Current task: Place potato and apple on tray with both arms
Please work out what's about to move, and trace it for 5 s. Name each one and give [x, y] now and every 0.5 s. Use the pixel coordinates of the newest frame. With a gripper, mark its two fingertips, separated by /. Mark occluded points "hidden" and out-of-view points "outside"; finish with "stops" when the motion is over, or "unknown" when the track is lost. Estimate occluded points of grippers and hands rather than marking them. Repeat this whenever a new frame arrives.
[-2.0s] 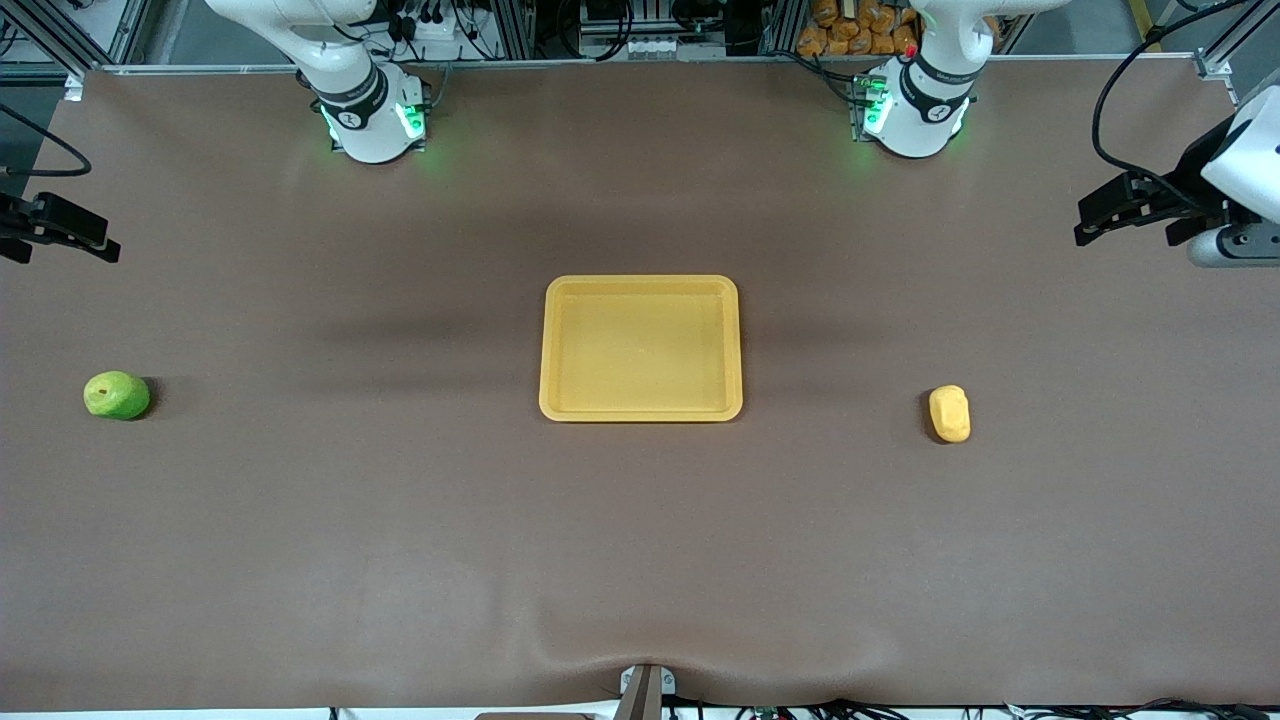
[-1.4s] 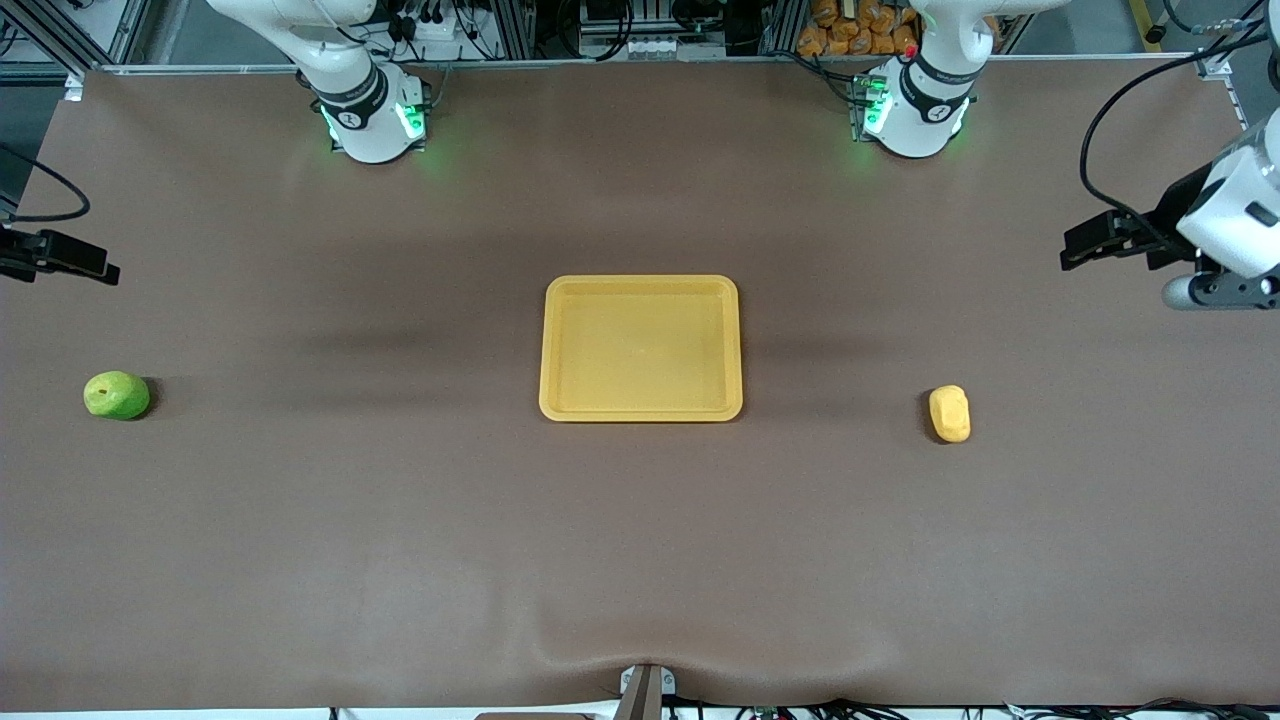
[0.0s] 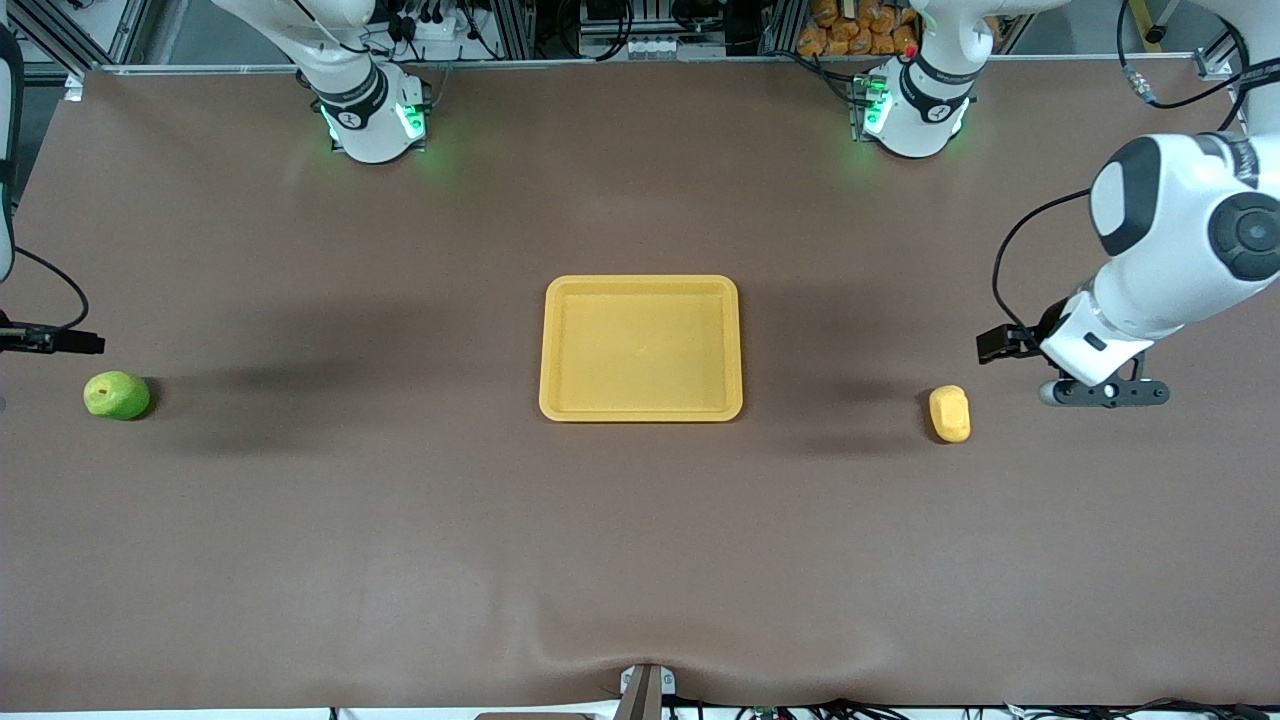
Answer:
green apple: [116, 396] [116, 396] [116, 396] [116, 396] [116, 396] [116, 396] [116, 396] [116, 396] [116, 396] [110, 398] [82, 398]
yellow potato: [950, 412] [950, 412] [950, 412] [950, 412] [950, 412] [953, 415] [958, 420] [956, 422] [938, 416] [908, 402] [832, 386]
robot's left gripper: [987, 363]/[1053, 363] [966, 396]/[1024, 394] [961, 411]/[1015, 405] [946, 420]/[997, 412] [939, 420]/[983, 412] [943, 421]/[972, 416] [948, 427]/[977, 423] [945, 428]/[975, 424] [927, 421]/[956, 419] [896, 405]/[928, 406] [820, 387]/[852, 390]
robot's right gripper: [30, 340]/[100, 346] [14, 368]/[85, 369] [9, 381]/[78, 380] [16, 390]/[82, 390] [35, 398]/[96, 399] [50, 400]/[106, 402] [64, 397]/[117, 400] [85, 394]/[134, 397] [94, 398]/[137, 398] [89, 401]/[132, 400] [60, 402]/[106, 398]

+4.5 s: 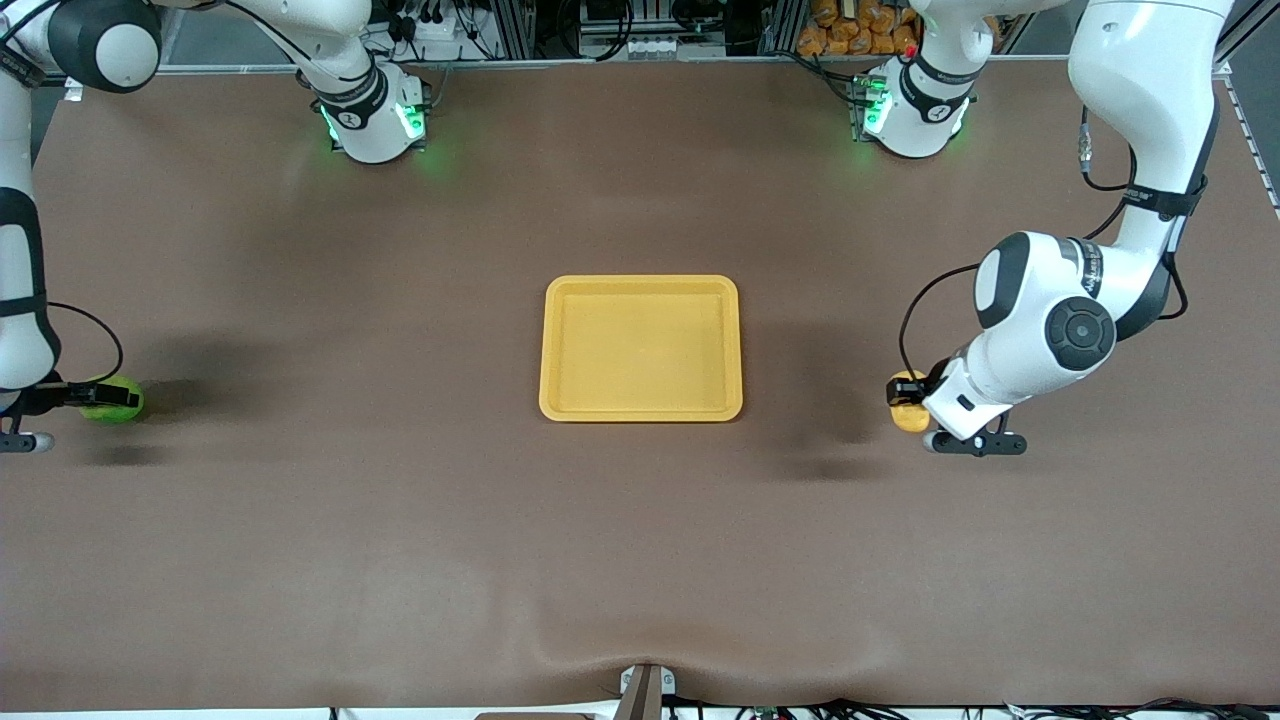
green apple: [110, 398] [82, 398] [97, 391] [114, 388] [130, 386] [146, 383] [175, 383] [229, 379] [284, 372] [349, 363] [424, 354]
yellow potato: [908, 402] [832, 386] hidden [717, 357] stops
robot's left gripper: [896, 405]/[928, 406] [820, 387]/[852, 390] [735, 367]/[767, 369] [694, 357]/[724, 357] [699, 365]/[728, 365] [691, 380]/[744, 380] [784, 401]/[847, 394] [921, 414]/[992, 398] [1032, 372]/[1116, 362] [1099, 304]/[1192, 296] [1124, 251]/[1219, 242]
robot's right gripper: [89, 401]/[132, 400] [60, 402]/[106, 398] [74, 396]/[120, 392] [95, 389]/[141, 393] [111, 387]/[158, 393] [119, 382]/[166, 389] [152, 382]/[202, 389] [220, 374]/[270, 385] [267, 369]/[316, 381] [322, 356]/[369, 371] [402, 347]/[446, 366]

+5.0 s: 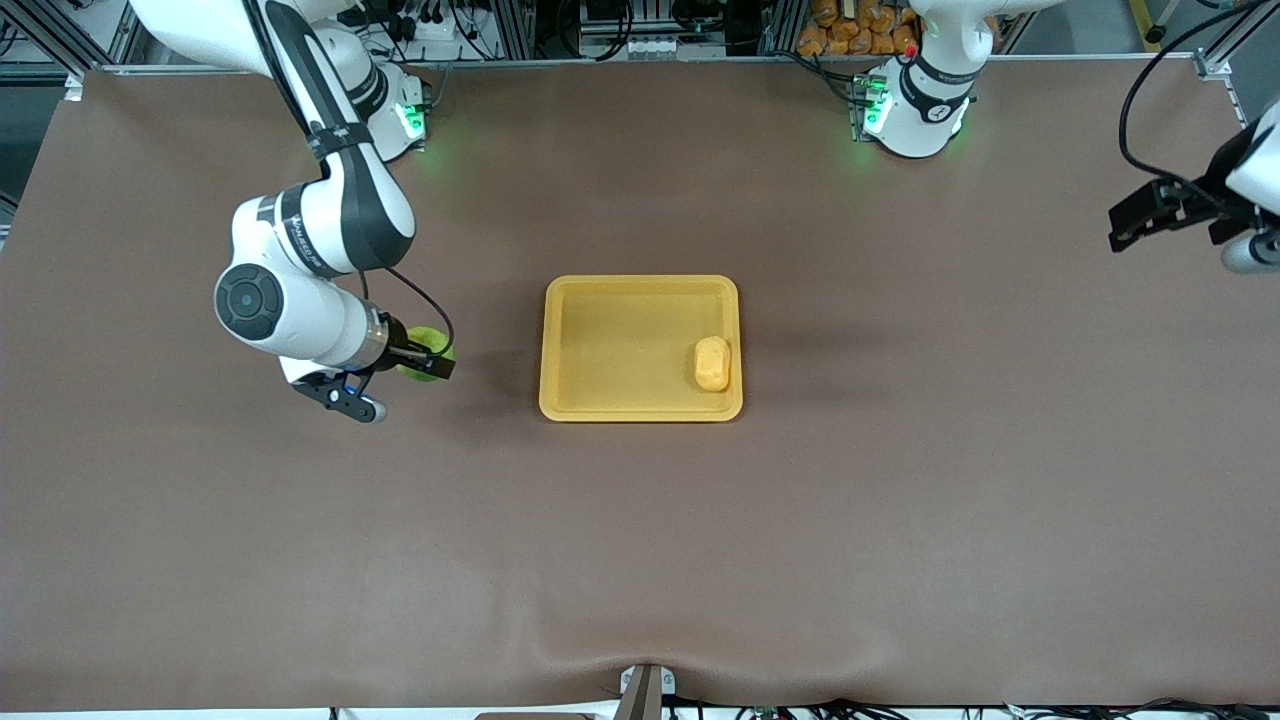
green apple: [424, 354] [468, 342] [516, 338] [541, 342] [566, 345] stops
robot's left gripper: [1124, 251]/[1219, 242] [1128, 227]/[1223, 219] [1103, 222]/[1191, 218] [1077, 204]/[1165, 204] [1080, 203]/[1170, 202] [1081, 203]/[1171, 202] [1080, 204]/[1170, 203] [1078, 207]/[1168, 206] stops
robot's right gripper: [402, 347]/[446, 366] [447, 334]/[489, 356] [497, 329]/[537, 353] [532, 330]/[570, 355] [550, 336]/[585, 361] [556, 330]/[590, 358] [560, 333]/[598, 364] [527, 338]/[567, 375] [470, 337]/[512, 380] [366, 321]/[410, 368] [280, 304]/[330, 348]

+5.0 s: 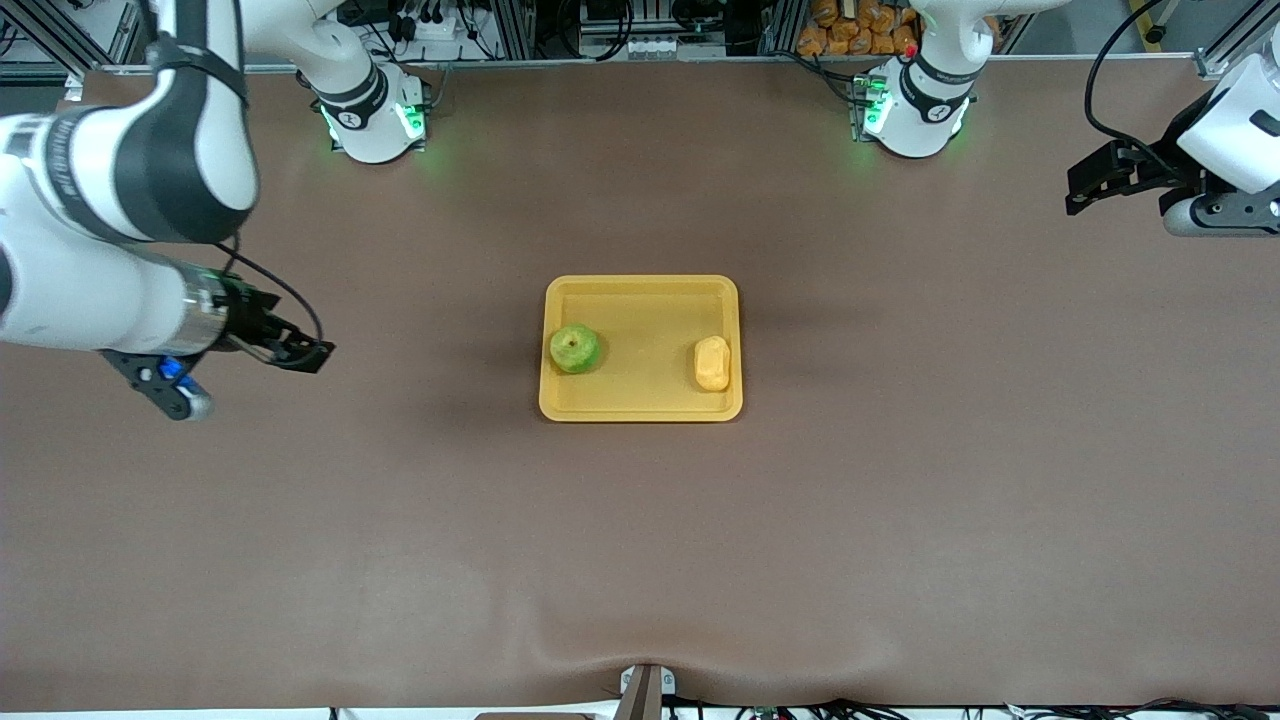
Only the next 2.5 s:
robot's right gripper: [280, 304]/[330, 348] [223, 307]/[276, 348] [141, 317]/[200, 337] [26, 321]/[94, 326] outside/[62, 282] outside/[48, 243]

